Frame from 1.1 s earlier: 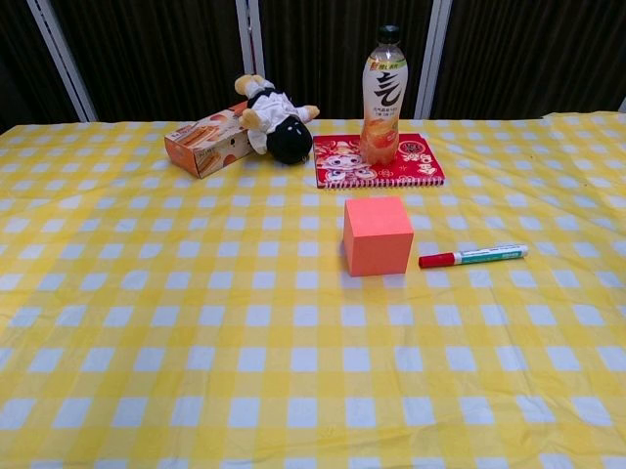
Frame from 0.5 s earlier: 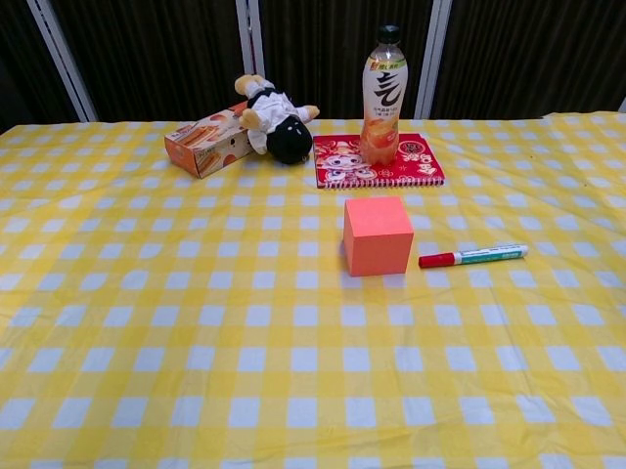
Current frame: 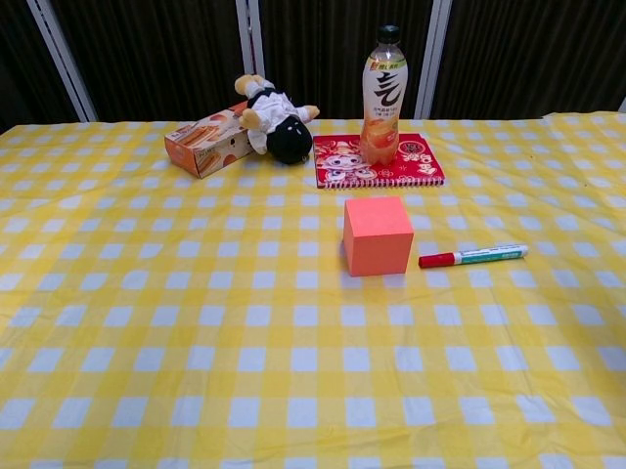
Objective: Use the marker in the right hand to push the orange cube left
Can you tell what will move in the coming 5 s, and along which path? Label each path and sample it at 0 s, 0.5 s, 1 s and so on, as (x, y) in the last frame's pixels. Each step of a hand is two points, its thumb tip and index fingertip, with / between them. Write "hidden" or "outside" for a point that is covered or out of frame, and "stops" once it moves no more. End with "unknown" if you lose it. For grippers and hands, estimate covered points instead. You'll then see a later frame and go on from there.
orange cube: (377, 235) (377, 235) (377, 235) (377, 235) (377, 235) (377, 235) (377, 235) (372, 236) (341, 239) (318, 241) (318, 241)
marker with red cap: (473, 256) (473, 256) (473, 256) (473, 256) (473, 256) (468, 244) (488, 210) (473, 226) (426, 234) (428, 238) (433, 241)
robot hand: outside (527, 228)/(504, 179) (491, 247)/(471, 207) (480, 255)/(465, 223) (471, 264)/(465, 244) (458, 250)/(460, 238) (476, 215)/(479, 203) (461, 231)/(464, 220) (415, 239)/(418, 228) (417, 243)/(420, 232) (420, 246)/(424, 235)

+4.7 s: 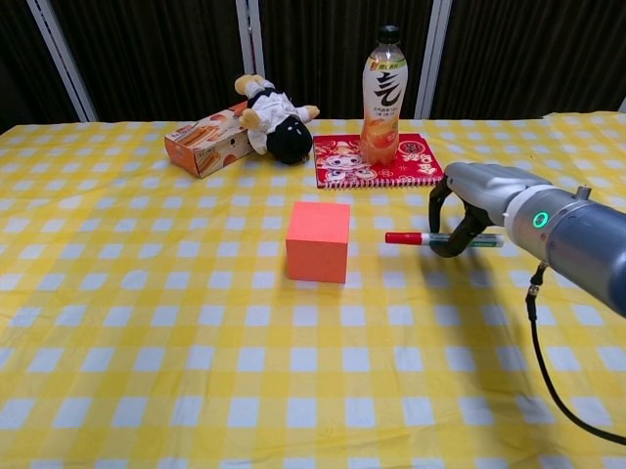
orange cube: (318, 241) (318, 241) (287, 241) (261, 241) (258, 241) (258, 241) (205, 248) (195, 251) stops
marker with red cap: (444, 239) (425, 241) (377, 250) (371, 249) (401, 243) (361, 241) (296, 247) (305, 242) (414, 212) (492, 226) (494, 253)
robot hand: (431, 244)/(435, 234) (413, 247)/(416, 236) (365, 256)/(369, 244) (357, 254)/(362, 242) (387, 248)/(393, 236) (347, 245)/(353, 234) (287, 252)/(294, 240) (294, 248)/(301, 236) (401, 218)/(406, 207) (478, 231)/(481, 220) (500, 234)/(489, 219)

